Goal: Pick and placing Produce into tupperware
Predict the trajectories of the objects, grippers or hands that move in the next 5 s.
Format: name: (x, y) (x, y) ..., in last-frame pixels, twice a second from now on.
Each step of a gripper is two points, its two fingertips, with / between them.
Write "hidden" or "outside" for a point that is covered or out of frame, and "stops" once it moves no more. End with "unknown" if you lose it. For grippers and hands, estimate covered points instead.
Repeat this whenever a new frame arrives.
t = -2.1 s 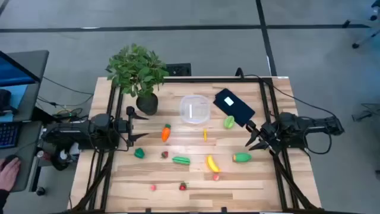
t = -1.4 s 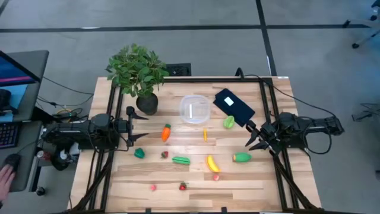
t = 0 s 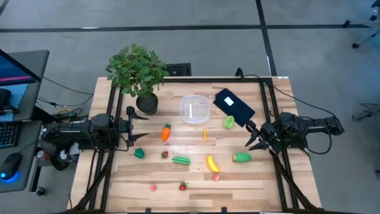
robot's left gripper: (149, 120)/(149, 133) (149, 120)/(149, 133) (149, 120)/(149, 133) (149, 120)/(149, 133) (149, 119)/(148, 128) (149, 119)/(147, 121) (147, 112)/(147, 112) (151, 125)/(149, 128) (150, 125)/(147, 130) (151, 126)/(147, 129) (149, 130)/(144, 132)
robot's right gripper: (248, 149)/(246, 146) (248, 149)/(246, 146) (248, 149)/(246, 146) (248, 149)/(246, 146) (250, 139)/(247, 136) (262, 124)/(259, 122) (262, 117)/(259, 116) (254, 118)/(251, 117) (254, 117)/(251, 116) (247, 111)/(246, 110) (254, 114)/(251, 113)

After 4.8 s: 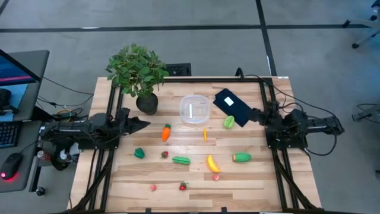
robot's left gripper: (150, 124)/(147, 126) (153, 135)/(150, 140) (145, 155)/(146, 162) (132, 145)/(133, 155) (136, 143)/(137, 153) (140, 156)/(139, 166) (152, 176)/(150, 187) (155, 185)/(153, 196) (154, 182)/(153, 193) stops
robot's right gripper: (249, 112)/(246, 111) (243, 123)/(241, 121) (241, 132)/(240, 129) (241, 126)/(242, 123) (238, 129)/(238, 126) stops

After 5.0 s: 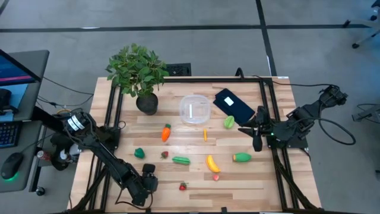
small pink toy fruit: hidden hidden hidden (175, 148) (184, 119) (191, 116) hidden hidden hidden hidden hidden
robot's left gripper: (155, 185)/(153, 192) (156, 185)/(155, 189) (167, 170)/(167, 174) (177, 145)/(178, 149) (187, 113)/(189, 116) (192, 113)/(194, 116) (200, 113)/(202, 115) (198, 107)/(201, 109) (194, 108)/(197, 110) stops

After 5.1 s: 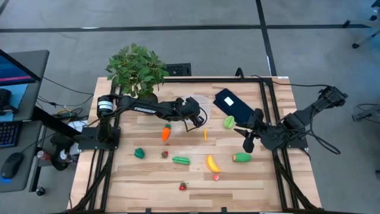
robot's left gripper: (195, 110)/(197, 112) (194, 109)/(198, 113) (200, 121)/(202, 126) (198, 124)/(199, 130) (189, 128)/(189, 135) (171, 124)/(173, 131) (165, 125)/(167, 132) (163, 130)/(165, 137) stops
robot's right gripper: (234, 129)/(236, 125) (234, 129)/(236, 125) (241, 148)/(242, 145) (247, 161)/(248, 158) (244, 161)/(245, 152) (242, 159)/(243, 149) (242, 160)/(242, 151) (243, 162)/(242, 153) (243, 163)/(242, 154) (241, 163)/(240, 152) (240, 165)/(239, 154)

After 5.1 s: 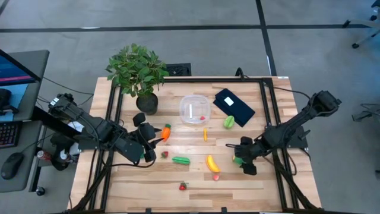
green toy cucumber with yellow tip: (242, 158) (241, 158) (241, 158) (241, 158) (236, 152) (232, 147) (227, 142) (223, 131) (216, 120) (204, 113) (194, 107)
robot's left gripper: (162, 131)/(164, 138) (162, 129)/(164, 136) (161, 128)/(163, 135) (161, 128)/(163, 135) (161, 128)/(163, 135) (161, 128)/(163, 135) (160, 128)/(163, 135) (160, 125)/(163, 132) stops
robot's right gripper: (240, 167)/(239, 156) (239, 166)/(239, 155) (239, 165)/(239, 156) (239, 164)/(239, 156) (239, 165)/(239, 157) (230, 162)/(229, 155) (222, 148)/(221, 141) (217, 136)/(216, 130) (212, 123)/(212, 116) (198, 116)/(200, 110) (187, 111)/(190, 105)

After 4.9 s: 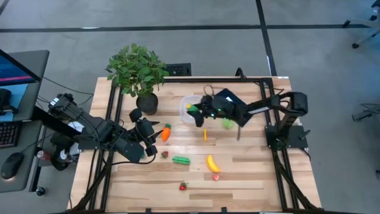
green toy cucumber with yellow tip: (194, 108) (195, 100) (195, 98) (195, 100) (195, 103) (196, 106) stops
robot's left gripper: (160, 123)/(163, 130) (160, 123)/(163, 129) (160, 121)/(163, 128) (160, 121)/(163, 128) (160, 121)/(163, 128) (155, 125)/(158, 132) (144, 141)/(145, 148) (137, 142)/(136, 149) (146, 145)/(146, 152) (139, 145)/(139, 154) (140, 143)/(140, 157)
robot's right gripper: (187, 111)/(191, 106) (188, 103)/(193, 97) (190, 102)/(195, 97) (190, 103)/(195, 98) (190, 106)/(194, 101) (197, 104)/(201, 98) (209, 119)/(210, 109) (217, 131)/(216, 120) (215, 137)/(215, 127) stops

